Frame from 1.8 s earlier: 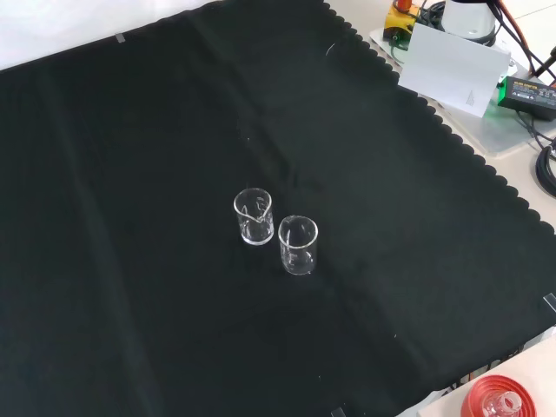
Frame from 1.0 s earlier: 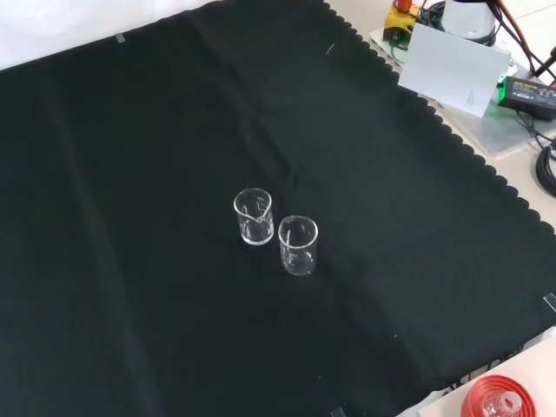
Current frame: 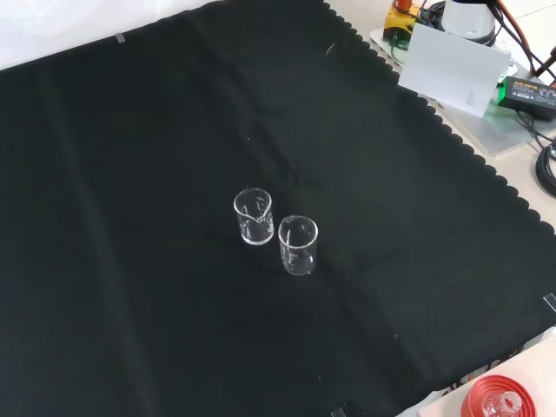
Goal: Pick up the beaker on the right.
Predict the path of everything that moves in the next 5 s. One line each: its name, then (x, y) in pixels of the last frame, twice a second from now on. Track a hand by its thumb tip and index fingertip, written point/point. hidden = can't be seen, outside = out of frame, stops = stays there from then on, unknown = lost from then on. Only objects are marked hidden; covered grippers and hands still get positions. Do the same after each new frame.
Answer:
white and black robot hand: outside outside (239, 39)/(186, 32) (237, 68)/(180, 61) (241, 87)/(176, 80) (247, 109)/(181, 109) (255, 131)/(190, 138) (265, 146)/(202, 159) (271, 158)/(208, 173) (272, 167)/(209, 182) (271, 176)/(209, 191)

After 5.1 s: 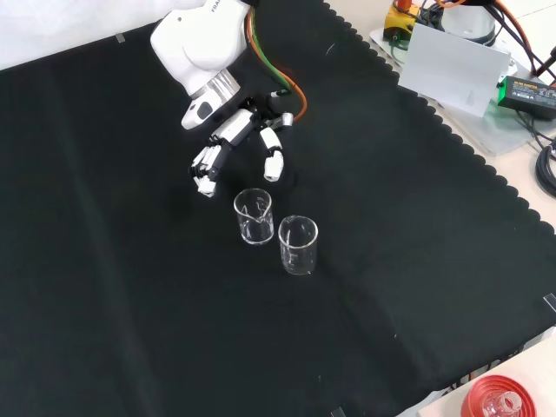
white and black robot hand: (271, 178)/(208, 193) (275, 185)/(213, 202) (277, 189)/(215, 206) (279, 191)/(217, 208) (280, 193)/(218, 210) (281, 198)/(219, 215) (281, 204)/(220, 221) (282, 207)/(222, 224) (283, 210)/(225, 227) (283, 212)/(227, 228) (285, 214)/(238, 228)

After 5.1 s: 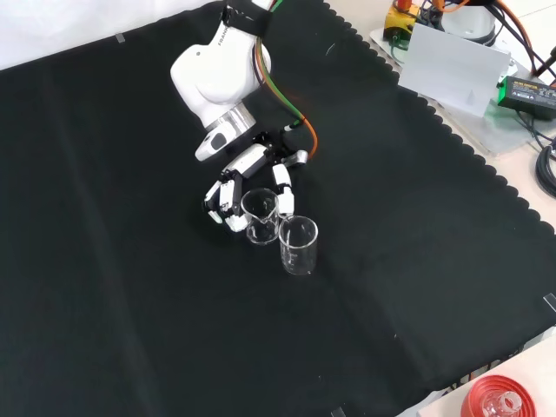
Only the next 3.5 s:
clear glass beaker: (261, 216) (257, 211) (253, 202) (251, 198) (249, 193) (251, 187) (259, 180) (266, 173)
white and black robot hand: (286, 215)/(240, 228) (282, 210)/(236, 221) (278, 202)/(232, 212) (277, 197)/(230, 208) (275, 192)/(229, 203) (278, 187)/(231, 199) (285, 180)/(239, 193) (293, 173)/(248, 188)

